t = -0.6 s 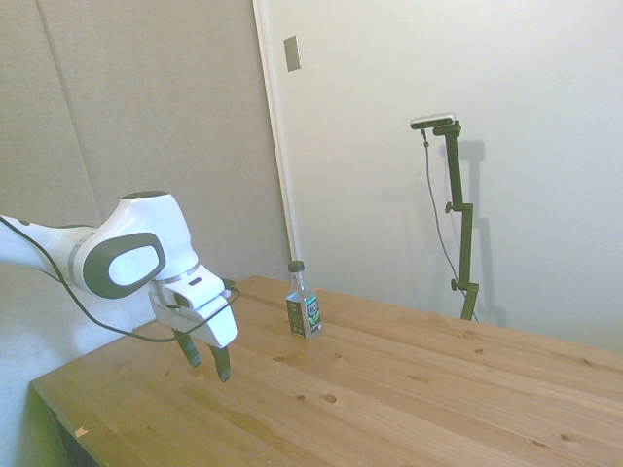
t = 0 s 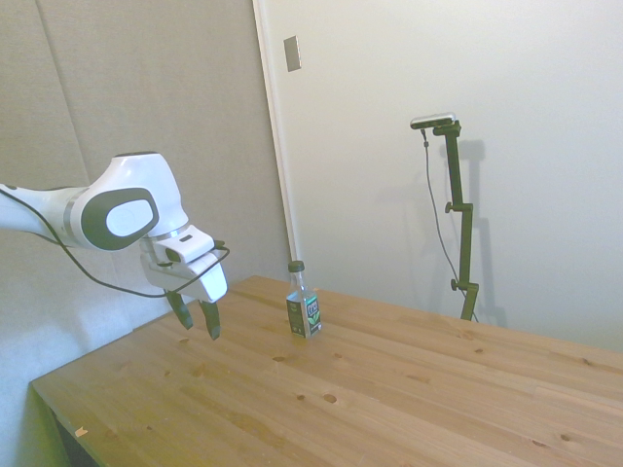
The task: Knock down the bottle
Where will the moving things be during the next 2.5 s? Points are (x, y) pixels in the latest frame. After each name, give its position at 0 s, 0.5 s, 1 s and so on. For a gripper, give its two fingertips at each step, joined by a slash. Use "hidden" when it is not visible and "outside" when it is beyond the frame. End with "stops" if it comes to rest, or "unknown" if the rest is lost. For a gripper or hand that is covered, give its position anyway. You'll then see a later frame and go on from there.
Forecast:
robot gripper: (189, 328)/(214, 340) (239, 298)/(254, 304) (271, 285)/(278, 287) (289, 278)/(292, 278) (297, 275)/(300, 275) (305, 271)/(308, 271)

